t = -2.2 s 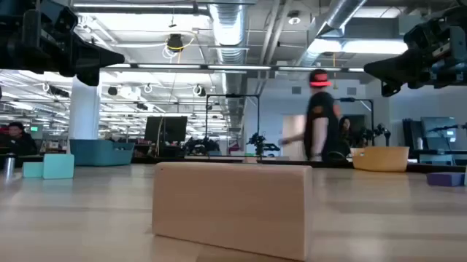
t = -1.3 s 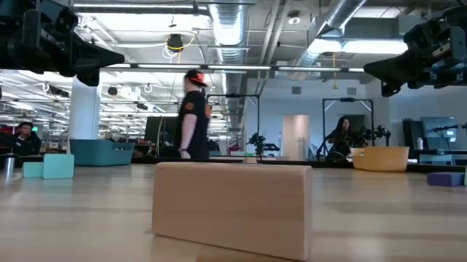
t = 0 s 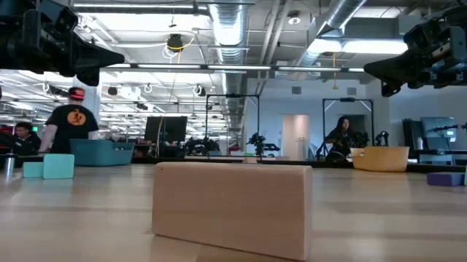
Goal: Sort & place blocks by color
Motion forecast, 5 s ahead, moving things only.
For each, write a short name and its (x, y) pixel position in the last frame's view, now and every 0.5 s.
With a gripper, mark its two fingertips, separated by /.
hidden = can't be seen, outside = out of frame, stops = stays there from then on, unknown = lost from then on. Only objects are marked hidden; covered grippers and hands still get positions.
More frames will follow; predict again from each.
robot's left gripper: (123, 62)/(123, 62) (123, 62)/(123, 62) (127, 71)/(127, 71) (127, 68)/(127, 68) (131, 72)/(132, 69) (164, 95)/(170, 86) (169, 97)/(175, 91) (160, 105)/(166, 101) (146, 116)/(154, 113) (149, 116)/(156, 112) (153, 116)/(160, 112)
robot's right gripper: (365, 69)/(363, 70) (365, 69)/(364, 70) (362, 56)/(361, 59) (355, 84)/(355, 86) (343, 88)/(344, 92) (298, 102)/(306, 109) (250, 133)/(263, 138) (249, 157)/(259, 158) (246, 157)/(255, 158) (253, 160)/(260, 162) (287, 156)/(291, 159)

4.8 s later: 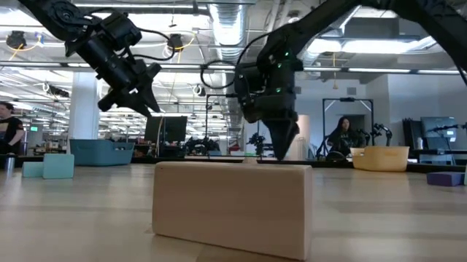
purple block: hidden hidden hidden (344, 123) (363, 133) (367, 144) hidden hidden hidden hidden hidden
robot's left gripper: (152, 116)/(159, 112) (152, 115)/(159, 112) (151, 116)/(158, 113) (150, 118)/(157, 115) (162, 109)/(169, 105) (164, 108)/(169, 104) (175, 95)/(181, 89) (185, 76)/(191, 67) (169, 62)/(175, 47) (153, 104)/(163, 88) (169, 96)/(176, 81)
robot's right gripper: (281, 155)/(284, 158) (265, 139)/(275, 141) (269, 174)/(281, 172) (307, 126)/(310, 126) (382, 142)/(387, 140) (369, 147)/(385, 143) (344, 121)/(358, 121) (359, 104)/(363, 110) (420, 121)/(401, 125) outside/(433, 167) (455, 176)/(423, 173)

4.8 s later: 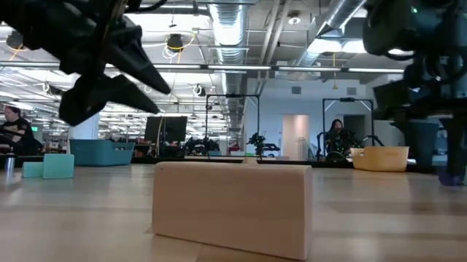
long purple block: (452, 176) (452, 175) (452, 175) hidden (464, 178) (463, 178) (462, 178) (461, 178) (455, 178) (447, 178) (440, 178)
robot's left gripper: (162, 108)/(171, 92) (174, 102)/(182, 90) (204, 110)/(210, 103) (214, 105)/(220, 100) (215, 106)/(221, 100) (214, 110)/(219, 107) (211, 116)/(214, 114) (213, 107)/(215, 106) (209, 108)/(212, 107) stops
robot's right gripper: (455, 176)/(423, 171) (435, 158)/(413, 158) (439, 146)/(427, 148) outside/(447, 172) (454, 172)/(444, 169) (454, 156)/outside (445, 184)/outside (418, 164)/(453, 163) (438, 180)/outside (394, 152)/(419, 154) (413, 153)/(401, 152)

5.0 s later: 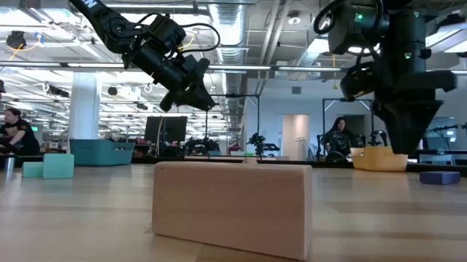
long purple block: (440, 178) (441, 178) (423, 177) (404, 177) (400, 178) stops
robot's left gripper: (209, 110)/(214, 106) (197, 124)/(204, 121) (208, 114)/(214, 110) (212, 89)/(217, 83) (206, 60)/(211, 54) (221, 67)/(231, 52) (215, 77)/(228, 61) (219, 75)/(229, 59) (219, 63)/(225, 45) (228, 25)/(230, 2) (230, 26)/(233, 6)
robot's right gripper: (413, 153)/(401, 152) (449, 175)/(424, 170) (417, 178)/(409, 176) (372, 161)/(372, 161) (312, 96)/(312, 97) (290, 52)/(290, 52) (286, 58)/(286, 58) (284, 53)/(284, 53) (279, 37)/(279, 38) (277, 8)/(277, 9) (283, 32)/(283, 32)

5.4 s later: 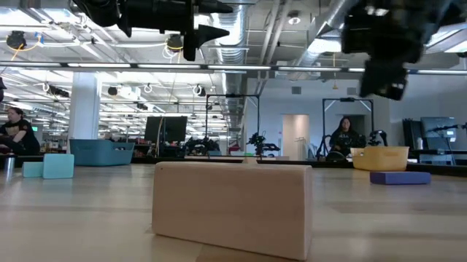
long purple block: (400, 178) (400, 178) (400, 178) (385, 157) (366, 131) (291, 66) (234, 47) (248, 63) (262, 80) hidden hidden
robot's left gripper: (230, 32)/(233, 11) (234, 27)/(239, 3) (225, 43)/(235, 22) (222, 46)/(233, 25) (224, 43)/(235, 18) (228, 39)/(236, 11) (199, 33)/(204, 15) (209, 47)/(212, 30) (217, 56)/(220, 39) (208, 57)/(213, 42) (199, 63)/(206, 50)
robot's right gripper: (363, 91)/(363, 97) (435, 133)/(415, 137) (415, 160)/(388, 159) (424, 191)/(405, 188) (367, 129)/(366, 132) (290, 68)/(291, 72) (233, 50)/(238, 52) (223, 58)/(227, 57) (245, 73)/(248, 72) (312, 116)/(316, 115) (369, 138)/(376, 136)

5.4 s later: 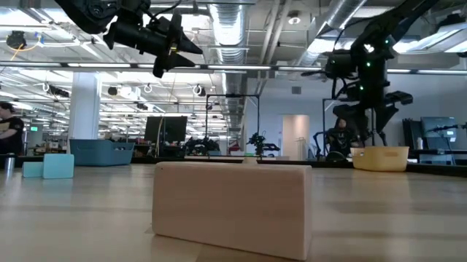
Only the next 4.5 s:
robot's left gripper: (194, 65)/(201, 54) (193, 72)/(199, 63) (196, 92)/(203, 79) (224, 40)/(232, 15) (200, 40)/(213, 14) (196, 28)/(205, 4) (170, 32)/(179, 9) (155, 40)/(164, 18) (138, 58)/(145, 42) (142, 64)/(146, 57)
robot's right gripper: (359, 135)/(375, 132) (334, 114)/(348, 115) (343, 66)/(347, 75) (417, 2)/(412, 17) (395, 7)/(392, 17) (376, 54)/(376, 54) (333, 114)/(333, 114) (240, 106)/(243, 110) (225, 161)/(243, 167) (220, 163)/(235, 169)

